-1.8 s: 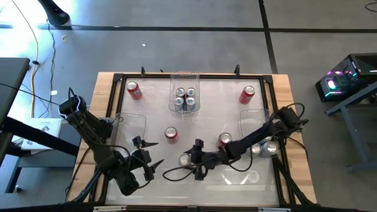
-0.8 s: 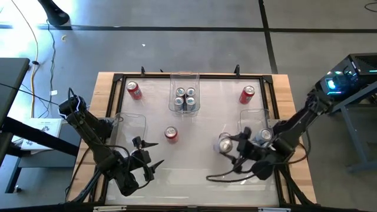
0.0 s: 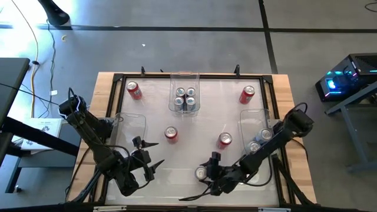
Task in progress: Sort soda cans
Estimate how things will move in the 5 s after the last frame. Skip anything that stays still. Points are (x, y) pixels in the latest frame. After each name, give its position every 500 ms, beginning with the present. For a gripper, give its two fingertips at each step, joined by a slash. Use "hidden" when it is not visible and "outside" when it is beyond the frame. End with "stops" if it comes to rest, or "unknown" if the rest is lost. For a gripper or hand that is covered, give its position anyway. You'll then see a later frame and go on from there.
silver soda can: (201, 173) (201, 173) (203, 173) (206, 172) (206, 172) (206, 172) (219, 158) hidden hidden hidden hidden
robot's right gripper: (199, 180)/(200, 167) (199, 180)/(200, 166) (203, 181)/(202, 166) (205, 181)/(204, 166) (205, 179)/(203, 164) (205, 177)/(203, 163) (213, 167)/(212, 155) (242, 137)/(246, 126) (250, 134)/(255, 125) (249, 137)/(254, 129) (248, 138)/(255, 129)

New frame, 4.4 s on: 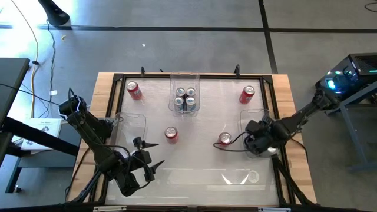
red soda can: (171, 135) (171, 135) (171, 135) (171, 135) (171, 135) (171, 135) (171, 135) (171, 135) (168, 137) (164, 139) (141, 142)
robot's left gripper: (159, 144)/(164, 160) (159, 145)/(164, 160) (159, 145)/(164, 160) (159, 145)/(164, 160) (159, 145)/(165, 160) (173, 122)/(177, 137) (173, 130)/(168, 144) (174, 126)/(170, 139) (174, 128)/(172, 139) (167, 128)/(169, 140) (140, 131)/(146, 142)
robot's right gripper: (249, 138)/(254, 129) (248, 138)/(255, 128) (249, 138)/(256, 128) (249, 138)/(256, 127) (245, 133)/(252, 122) (216, 147)/(218, 132) (201, 159)/(203, 144) (205, 168)/(208, 153) stops

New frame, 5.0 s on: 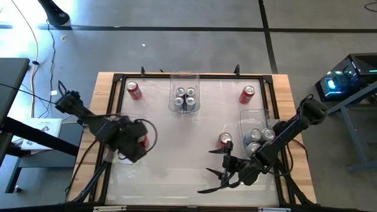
red soda can: (141, 142) (129, 147) (119, 152) (118, 154) (118, 154) (117, 155) (116, 157) stops
robot's left gripper: (140, 131)/(146, 142) (124, 134)/(131, 143) (117, 143)/(121, 153) (115, 147)/(119, 157) (114, 147)/(119, 157) (114, 147)/(118, 158) (111, 152)/(116, 165) (132, 117)/(139, 130) (126, 89)/(137, 99) (129, 82)/(139, 91) (128, 82)/(138, 90)

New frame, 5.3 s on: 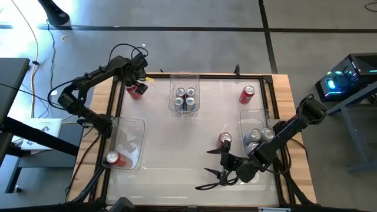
red soda can: (134, 91) (134, 91) (135, 92) (133, 97) (142, 101) (139, 127) (127, 140) (123, 143) (120, 144) (118, 145) (115, 145)
robot's left gripper: (128, 83)/(138, 90) (127, 82)/(138, 89) (130, 84)/(141, 89) (129, 87)/(138, 93) (137, 87)/(144, 95) (137, 115)/(138, 127) (127, 128)/(128, 140) (117, 132)/(118, 144) (116, 132)/(118, 144) (116, 134)/(119, 146) (113, 137)/(117, 148)

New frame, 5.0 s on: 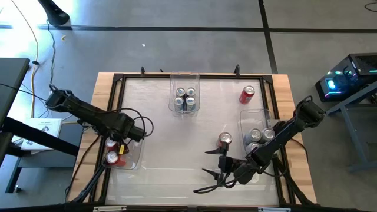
red soda can: (224, 141) (224, 141) (224, 141) (224, 141) (218, 144) (204, 154) (183, 170) (179, 170) stops
robot's left gripper: (113, 137)/(117, 148) (114, 135)/(119, 148) (140, 128)/(143, 142) (181, 138)/(182, 155) (181, 146)/(184, 163) (178, 144)/(181, 162) (168, 146)/(171, 164) (164, 147)/(167, 164) (166, 151)/(167, 168) (177, 174)/(173, 191) (184, 164)/(181, 181)
robot's right gripper: (202, 169)/(205, 153) (202, 169)/(205, 153) (203, 158)/(208, 143) (226, 143)/(230, 130) (224, 144)/(229, 132) (214, 150)/(217, 140) (184, 173)/(183, 161) (177, 177)/(176, 165) (179, 177)/(177, 161) (202, 168)/(204, 152) (196, 174)/(200, 158)

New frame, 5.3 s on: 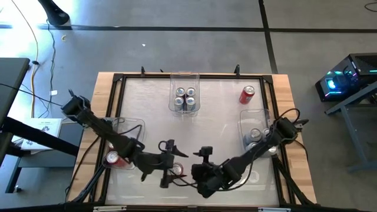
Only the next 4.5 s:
red soda can: (177, 170) (177, 170) (177, 170) (177, 170) (171, 165) (148, 149) (136, 154) (127, 158) (128, 162) (130, 162)
robot's left gripper: (189, 157)/(187, 175) (179, 170)/(173, 189) (177, 170)/(171, 187) (181, 162)/(179, 178) (179, 160)/(178, 173) (145, 137)/(148, 149) (128, 144)/(131, 156) (130, 153)/(132, 165) (127, 154)/(129, 168) (141, 138)/(144, 155)
robot's right gripper: (192, 168)/(193, 152) (214, 154)/(220, 141) (227, 157)/(237, 143) (224, 165)/(232, 150) (223, 165)/(231, 150) (223, 165)/(231, 149) (222, 164)/(230, 149) (222, 164)/(230, 149) (221, 164)/(230, 149) (218, 137)/(229, 125)

